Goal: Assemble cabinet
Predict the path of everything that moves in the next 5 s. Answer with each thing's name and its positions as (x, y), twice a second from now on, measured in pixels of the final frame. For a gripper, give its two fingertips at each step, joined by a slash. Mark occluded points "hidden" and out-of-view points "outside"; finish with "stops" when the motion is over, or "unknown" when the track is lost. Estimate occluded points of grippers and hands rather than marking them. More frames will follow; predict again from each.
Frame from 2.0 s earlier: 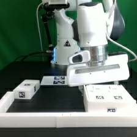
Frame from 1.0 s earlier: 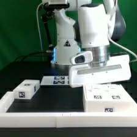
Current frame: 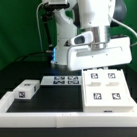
white cabinet body with doors: (106, 92) (105, 90) (105, 89) (105, 90) (105, 91) stops
gripper: (101, 82)/(101, 82) (100, 71)/(100, 71) (100, 69)/(100, 69) (100, 64)/(100, 64) (103, 61)/(103, 61) (93, 64)/(108, 62) (49, 72)/(74, 70) (32, 72)/(57, 70) (29, 72)/(54, 70) (11, 77)/(35, 76) (12, 80)/(36, 78)

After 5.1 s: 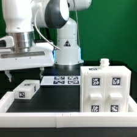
white cabinet top block: (27, 89) (27, 89) (27, 89) (28, 89) (45, 74) (61, 60) (68, 57) (81, 50) (100, 50) (101, 52) (107, 57)
gripper: (13, 81)/(37, 79) (15, 87)/(38, 85) (17, 89)/(39, 88) (20, 89)/(35, 88) (29, 78)/(45, 77) (50, 61)/(68, 60) (58, 57)/(78, 56) (70, 52)/(90, 50) (86, 52)/(107, 49) (87, 54)/(108, 52) (93, 59)/(114, 56)

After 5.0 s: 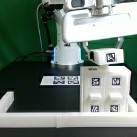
white cabinet top block: (107, 57) (108, 60) (109, 61) (107, 61) (105, 61) (105, 61) (107, 60) (109, 60) (109, 60) (107, 60) (107, 60)
gripper: (93, 59)/(114, 56) (94, 63)/(115, 60) (94, 63)/(115, 60) (94, 63)/(115, 60) (95, 62)/(117, 60) (99, 62)/(119, 61) (103, 62)/(119, 61) (108, 61)/(118, 61) (113, 61)/(115, 63) (114, 60)/(112, 64) (115, 50)/(113, 51)

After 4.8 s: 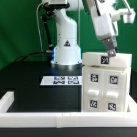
gripper: (115, 55)/(113, 57) (115, 48)/(114, 49) (109, 49)/(124, 48) (105, 50)/(129, 46) (99, 51)/(130, 45) (100, 50)/(127, 44) (104, 53)/(119, 48) (103, 61)/(114, 55) (104, 61)/(113, 57) (102, 61)/(115, 57) (98, 61)/(118, 57)

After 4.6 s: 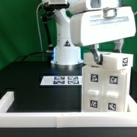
white cabinet top block: (108, 60) (109, 60) (108, 60) (109, 60) (111, 60) (108, 61) (106, 62) stops
gripper: (101, 61)/(115, 57) (98, 61)/(119, 57) (97, 61)/(119, 58) (99, 60)/(119, 58) (105, 59)/(116, 58) (109, 58)/(110, 59) (110, 58)/(109, 59) (111, 50)/(112, 49) (106, 50)/(124, 47) (104, 53)/(134, 48) (99, 53)/(131, 48)

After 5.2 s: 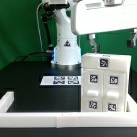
gripper: (99, 52)/(128, 48) (102, 53)/(122, 49) (108, 57)/(116, 53) (103, 62)/(111, 57) (103, 61)/(110, 58) (99, 62)/(113, 58) (98, 61)/(118, 58) (96, 60)/(118, 58) (96, 59)/(117, 59) (98, 58)/(115, 59) (102, 58)/(113, 59)

